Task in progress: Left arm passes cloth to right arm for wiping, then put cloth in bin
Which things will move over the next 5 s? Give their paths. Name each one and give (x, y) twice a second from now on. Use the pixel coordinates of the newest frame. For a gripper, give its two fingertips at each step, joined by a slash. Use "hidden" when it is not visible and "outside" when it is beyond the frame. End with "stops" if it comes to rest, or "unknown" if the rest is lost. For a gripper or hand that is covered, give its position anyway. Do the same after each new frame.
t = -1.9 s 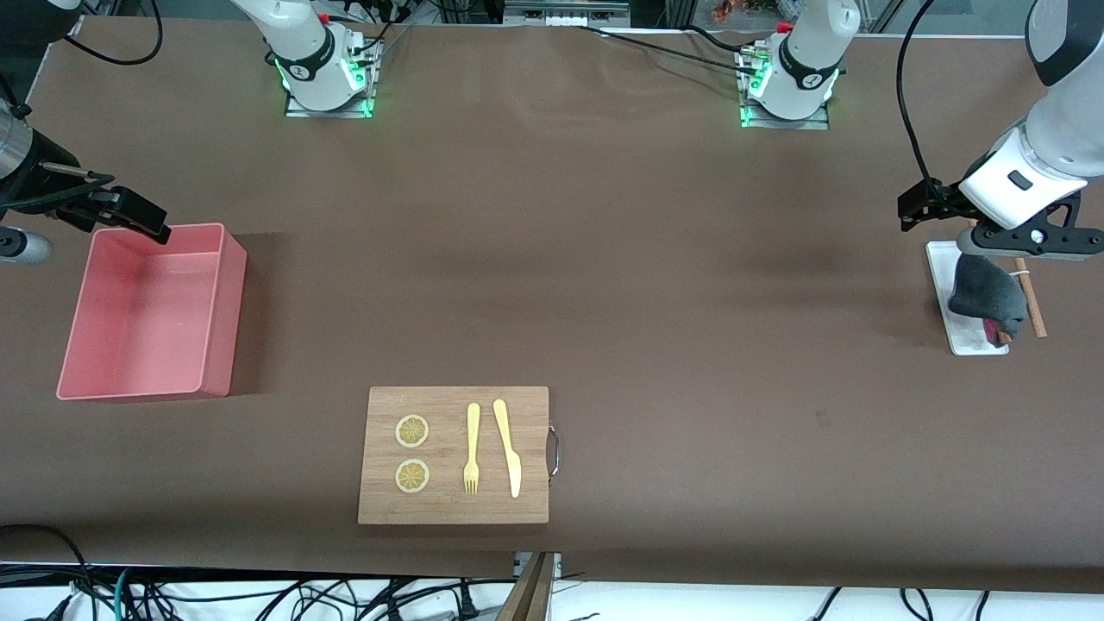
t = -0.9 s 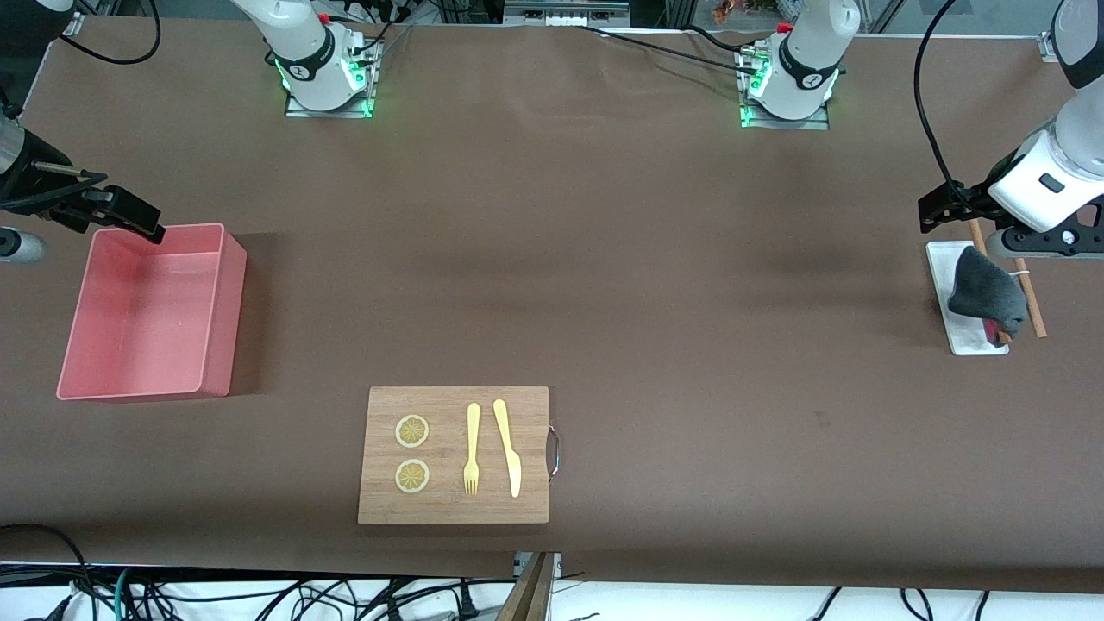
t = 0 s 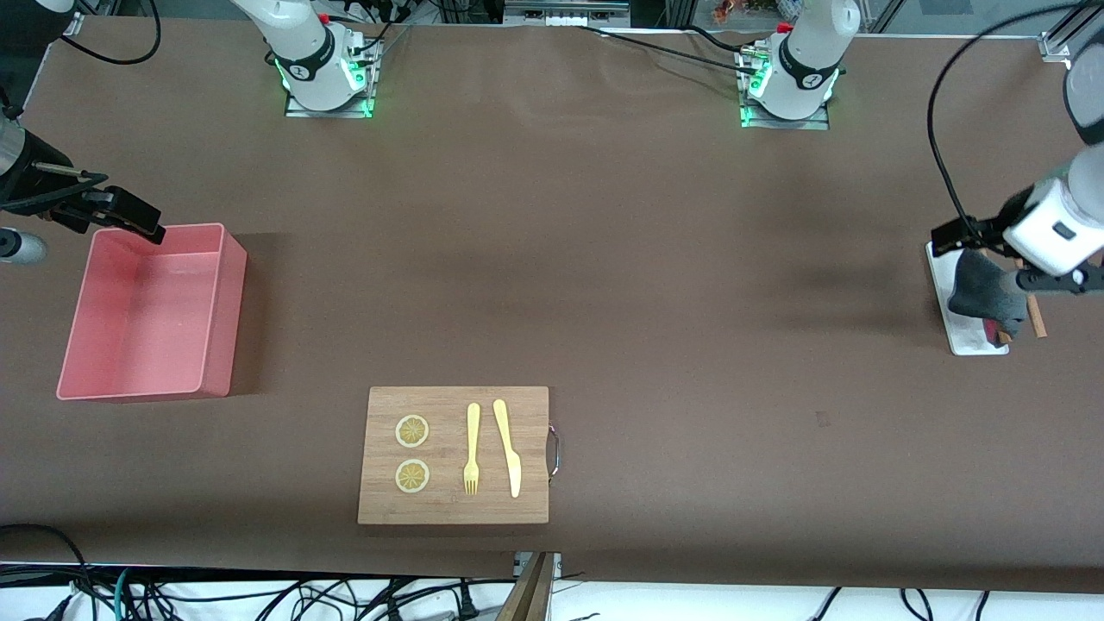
dark grey cloth: (987, 295) (987, 295) (987, 295) (985, 294) (982, 293) (982, 297) (949, 305) (849, 316) (713, 284) (566, 232) (496, 218)
robot's left gripper: (938, 252)/(1004, 251) (964, 315)/(1021, 314) (977, 316)/(1030, 320) (981, 315)/(1017, 318) (988, 313)/(1007, 316) (998, 317)/(1000, 317) (1005, 319)/(1008, 320) (898, 335)/(900, 336) (711, 295)/(713, 295) (555, 237)/(557, 236) (511, 244)/(513, 242)
robot's right gripper: (88, 228)/(158, 238) (88, 229)/(157, 239) (88, 229)/(157, 239) (87, 230)/(156, 240) (87, 230)/(156, 240) (87, 230)/(156, 240) (99, 240)/(167, 249) (127, 259)/(191, 268) (190, 276)/(242, 293) (308, 291)/(346, 325) (377, 286)/(407, 327)

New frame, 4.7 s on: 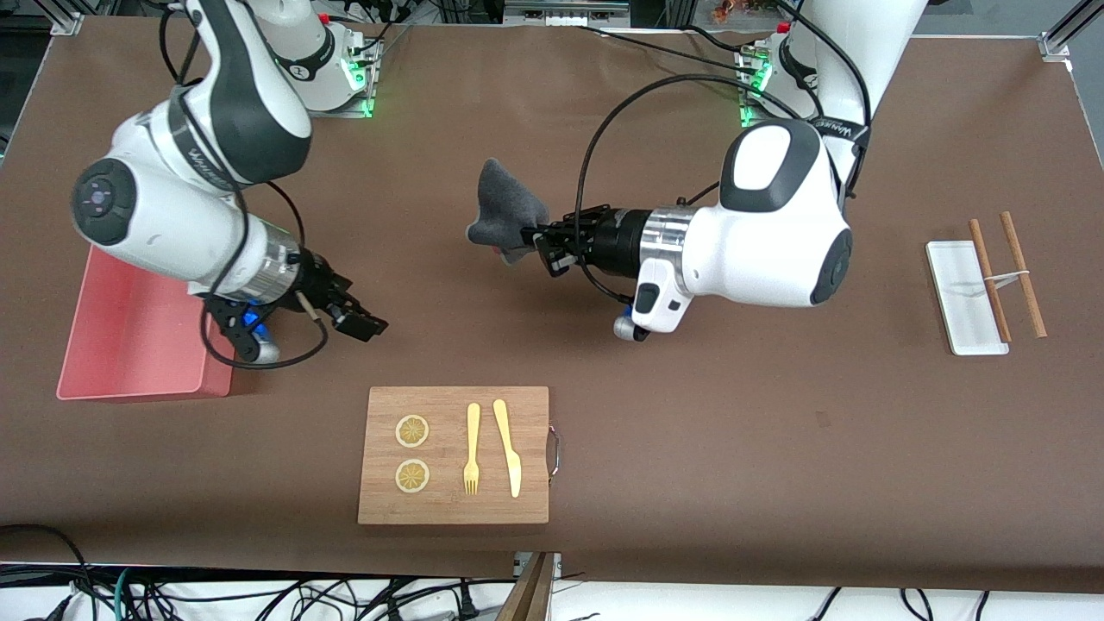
dark grey cloth: (505, 212) (488, 223) (464, 222) (456, 218) (457, 213) (458, 209) (463, 208) (485, 234) (499, 255) (501, 260) (491, 268)
robot's left gripper: (524, 233)/(526, 231) (505, 242)/(506, 240) (450, 244)/(452, 242) (447, 247)/(448, 245) (447, 248)/(449, 246) (447, 250)/(450, 246) (447, 261)/(459, 243) (462, 283)/(491, 243) (504, 290)/(538, 248) (634, 324)/(669, 283) (778, 295)/(832, 281)
robot's right gripper: (346, 289)/(380, 328) (393, 282)/(419, 325) (443, 262)/(463, 311) (468, 256)/(486, 297) (492, 256)/(498, 267) (494, 252)/(494, 253) (491, 254)/(492, 255) (491, 254)/(491, 255) (491, 254)/(491, 255) (488, 262)/(488, 263) (502, 262)/(503, 263)

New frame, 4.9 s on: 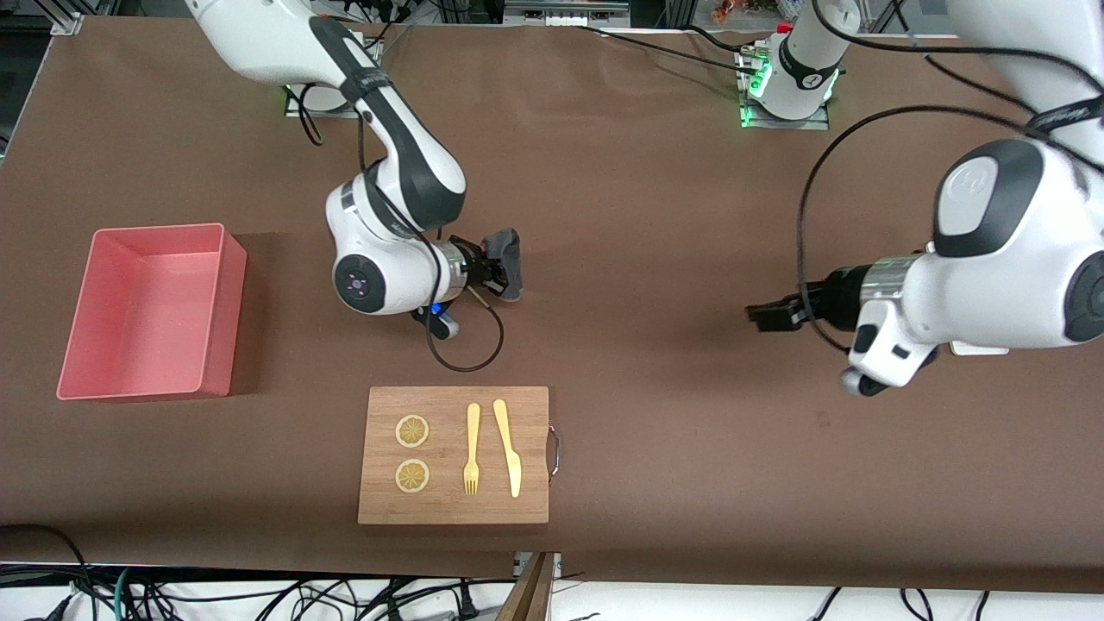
dark grey cloth: (502, 264) (459, 279) (417, 295) (373, 304) hidden hidden hidden (533, 293) (480, 305) (390, 303) (280, 279)
robot's left gripper: (748, 311)/(796, 289) (851, 251)/(917, 248) (929, 235)/(994, 236) (932, 240)/(999, 242) (946, 243)/(1016, 244) (957, 252)/(1029, 254) (956, 259)/(1027, 260) (960, 260)/(1032, 261) (957, 263)/(1029, 264) (956, 267)/(1027, 269) (952, 269)/(1024, 271)
robot's right gripper: (497, 261)/(498, 262) (488, 276)/(489, 277) (406, 306)/(407, 307) (314, 311)/(315, 312) (349, 318)/(349, 318) (456, 318)/(457, 318) (522, 313)/(523, 314) (536, 310)/(536, 311) (437, 322)/(438, 323) (356, 324)/(357, 324) (237, 272)/(238, 272)

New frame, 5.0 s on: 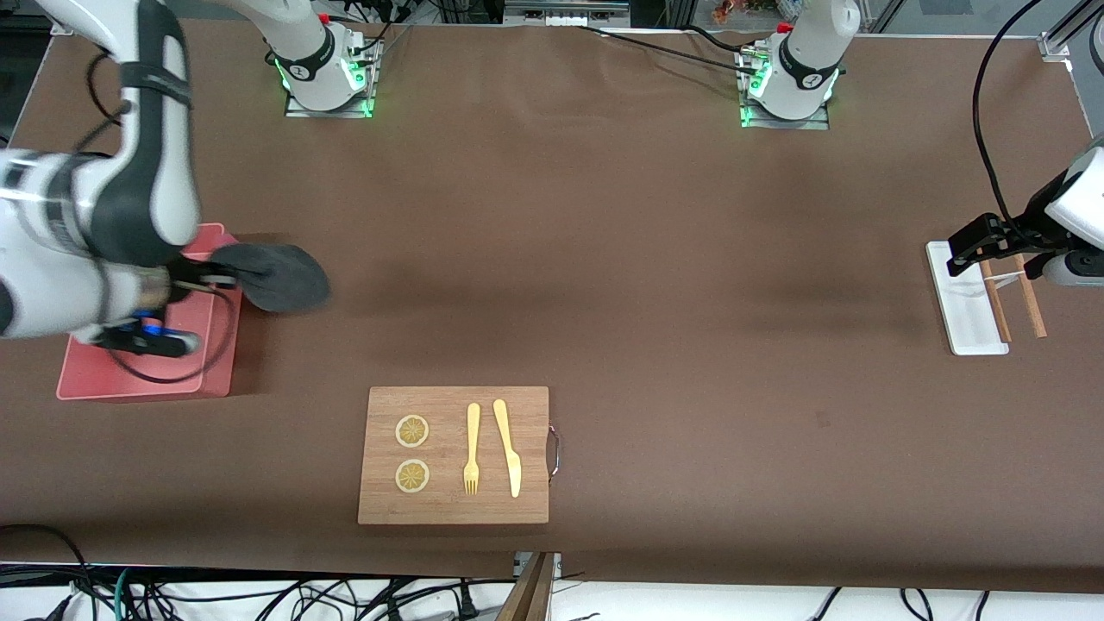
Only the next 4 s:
dark grey cloth: (274, 276) (157, 246) (129, 271) (158, 291) (178, 297) stops
robot's left gripper: (952, 269)/(1024, 271) (952, 270)/(1024, 272) (952, 270)/(1024, 272) (953, 270)/(1024, 272) (953, 270)/(1024, 272) (954, 270)/(1026, 272) (956, 270)/(1028, 272) (974, 271)/(1048, 272) (973, 271)/(1047, 272)
robot's right gripper: (231, 270)/(232, 270) (102, 235)/(103, 235) (53, 258)/(54, 258) (123, 295)/(124, 295) (127, 305)/(156, 302) (104, 309)/(154, 303) (78, 279)/(137, 280) (96, 241)/(165, 241) (41, 205)/(119, 207)

